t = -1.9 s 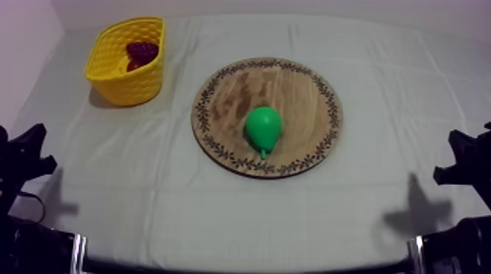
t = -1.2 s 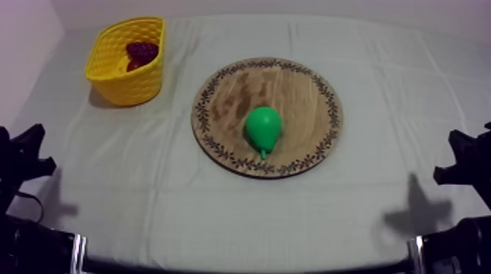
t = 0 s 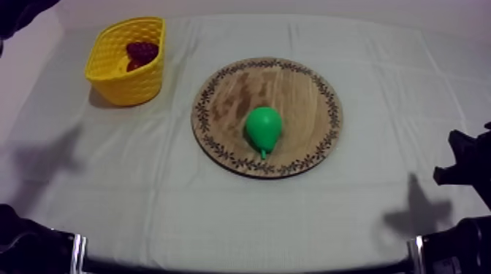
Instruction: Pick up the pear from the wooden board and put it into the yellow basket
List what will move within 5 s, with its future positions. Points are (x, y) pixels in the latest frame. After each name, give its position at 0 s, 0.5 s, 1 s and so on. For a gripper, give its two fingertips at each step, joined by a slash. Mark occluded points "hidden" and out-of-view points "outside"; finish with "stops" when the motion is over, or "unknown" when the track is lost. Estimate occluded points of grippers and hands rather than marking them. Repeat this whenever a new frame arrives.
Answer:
robot's left gripper: (57, 4)/(57, 4) outside (211, 1)/(211, 1) (244, 41)/(244, 41) (231, 49)/(262, 52) (211, 57)/(272, 60) (218, 92)/(275, 101) (226, 106)/(277, 114) (232, 119)/(283, 129) (234, 122)/(283, 132) (238, 123)/(278, 133)

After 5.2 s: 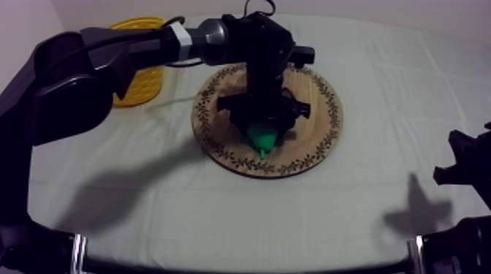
green pear: (262, 130) (243, 98) (158, 53) (123, 8) (114, 31) (116, 48) (120, 60) (124, 63) stops
robot's left gripper: (241, 124)/(275, 132) (224, 95)/(260, 102) (148, 53)/(184, 58) (114, 11)/(147, 10) (105, 34)/(134, 32) (107, 40)/(136, 39) (97, 35)/(138, 27) (77, 11)/(106, 1) outside (16, 46)/(17, 46) (24, 101)/(25, 101)

